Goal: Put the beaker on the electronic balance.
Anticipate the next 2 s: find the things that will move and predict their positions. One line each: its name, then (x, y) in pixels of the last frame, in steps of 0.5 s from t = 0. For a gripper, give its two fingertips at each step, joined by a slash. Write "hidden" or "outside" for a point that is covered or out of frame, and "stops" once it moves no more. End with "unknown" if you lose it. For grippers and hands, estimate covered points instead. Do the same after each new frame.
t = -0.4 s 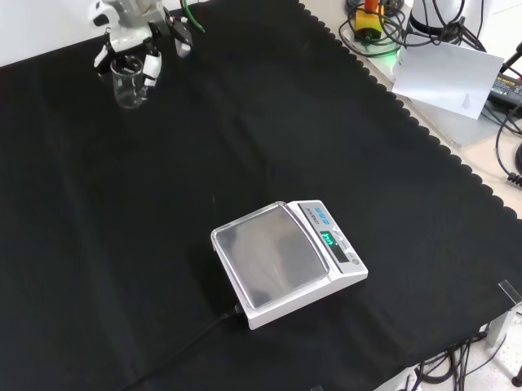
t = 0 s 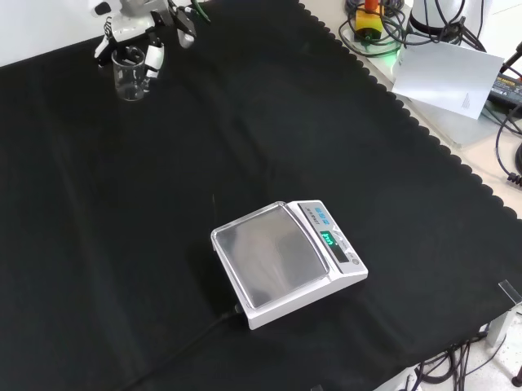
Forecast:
clear glass beaker: (130, 74) (135, 84) (166, 135) (239, 200) (277, 227)
white robot gripper: (103, 69)/(147, 87) (108, 79)/(154, 98) (136, 137)/(191, 146) (211, 213)/(268, 201) (252, 239)/(303, 222)

